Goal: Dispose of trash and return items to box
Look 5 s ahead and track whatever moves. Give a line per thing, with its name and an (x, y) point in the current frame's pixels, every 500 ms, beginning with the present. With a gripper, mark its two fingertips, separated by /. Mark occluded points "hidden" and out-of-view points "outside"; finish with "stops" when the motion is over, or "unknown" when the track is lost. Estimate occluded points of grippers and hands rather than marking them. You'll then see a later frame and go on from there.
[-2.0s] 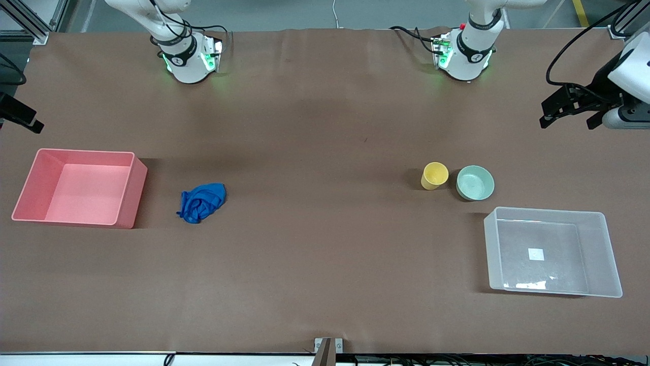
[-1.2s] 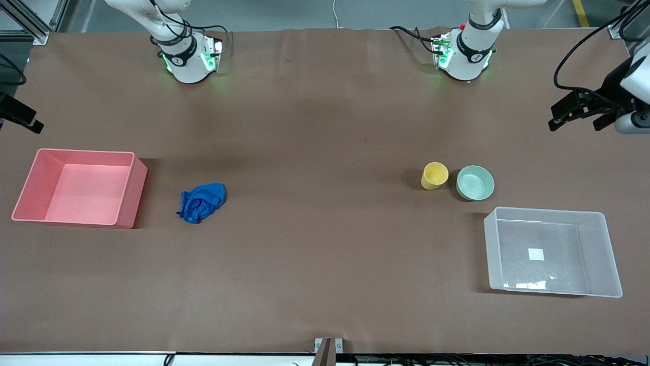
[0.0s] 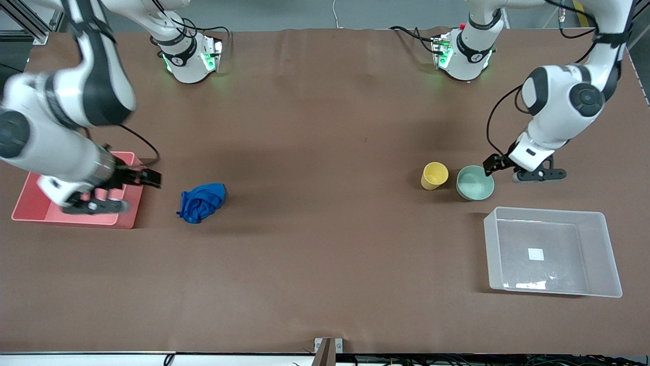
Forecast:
crumpled blue cloth: (202, 202) (202, 202) (202, 202) (203, 202) (197, 201) (124, 189) (82, 182) (93, 187) (104, 196) stops
mint green bowl: (475, 183) (475, 183) (494, 184) (512, 184) (531, 194) (532, 232) (524, 245) stops
robot's left gripper: (487, 174)/(514, 173) (478, 184)/(501, 183) (483, 188)/(487, 188) (495, 181)/(496, 181) (549, 192)/(550, 192) (547, 238)/(548, 238) (538, 249)/(539, 248) (537, 253)/(549, 253) (549, 226)/(584, 229) (493, 179)/(523, 184) (453, 172)/(480, 178)
robot's right gripper: (123, 185)/(157, 184) (164, 202)/(192, 200) (180, 208)/(206, 206) (190, 209)/(201, 208) (187, 205)/(192, 206) (105, 188)/(112, 189) (51, 182)/(57, 182) (83, 189)/(87, 189) (80, 191)/(102, 191) (43, 177)/(76, 182) outside/(33, 131)

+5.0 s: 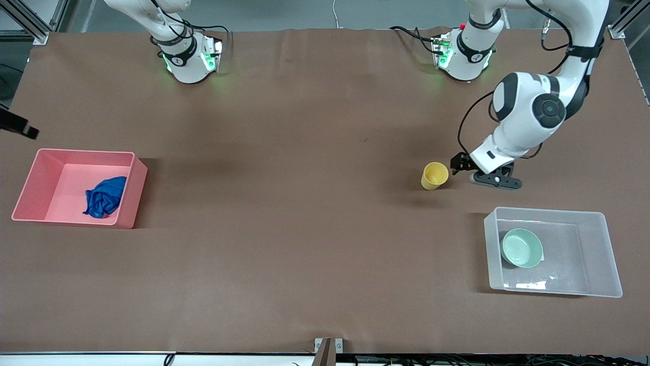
yellow cup: (435, 176) (435, 176) (435, 176) (439, 179) (503, 203) (515, 217) (523, 231) (529, 241) stops
robot's left gripper: (454, 173)/(481, 178) (442, 172)/(466, 178) (440, 176)/(452, 179) (449, 181)/(450, 181) (517, 206)/(518, 206) (553, 238)/(554, 238) (541, 241)/(543, 241) (544, 246)/(564, 248) (572, 214)/(612, 219) (565, 134)/(609, 137) (572, 117)/(620, 121)

